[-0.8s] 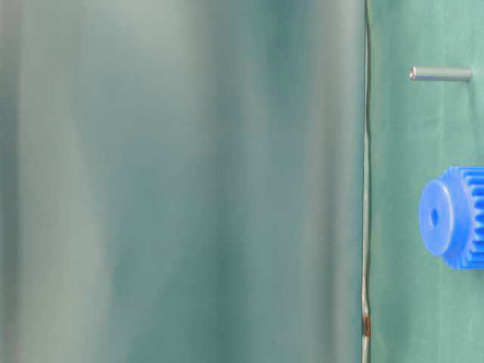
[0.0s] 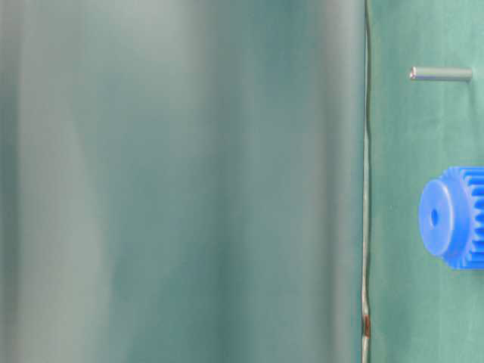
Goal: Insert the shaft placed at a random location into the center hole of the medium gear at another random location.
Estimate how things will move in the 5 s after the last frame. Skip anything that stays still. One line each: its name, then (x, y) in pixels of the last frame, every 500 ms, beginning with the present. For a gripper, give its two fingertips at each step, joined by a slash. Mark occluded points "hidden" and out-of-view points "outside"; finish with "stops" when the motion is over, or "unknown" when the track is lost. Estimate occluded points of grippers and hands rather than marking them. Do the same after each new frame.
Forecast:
silver metal shaft: (442, 74) (442, 74) (442, 74) (442, 74) (441, 74) (428, 74) (373, 76) (344, 88) (351, 141) (355, 213) (379, 219)
black robot gripper: outside (315, 33)/(301, 40) (379, 63)/(358, 63) (409, 74)/(384, 71) (430, 82)/(407, 77) (410, 81)/(403, 77) (355, 82)/(350, 78) (328, 94)/(323, 90) (334, 148)/(329, 143) (336, 220)/(332, 213) (360, 227)/(355, 220)

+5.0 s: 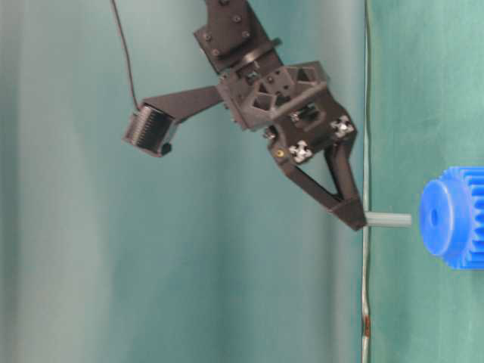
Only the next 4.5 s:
silver metal shaft: (379, 219) (402, 222) (399, 220) (397, 219) (408, 219) (436, 218) (452, 218) stops
black robot gripper: (360, 227)/(355, 220) (382, 231)/(377, 223) (379, 230)/(374, 222) (377, 229)/(371, 221) (387, 229)/(382, 221) (415, 229)/(409, 221) (430, 229)/(425, 220) (430, 230)/(425, 220) (430, 243)/(421, 214) (379, 232)/(373, 203)

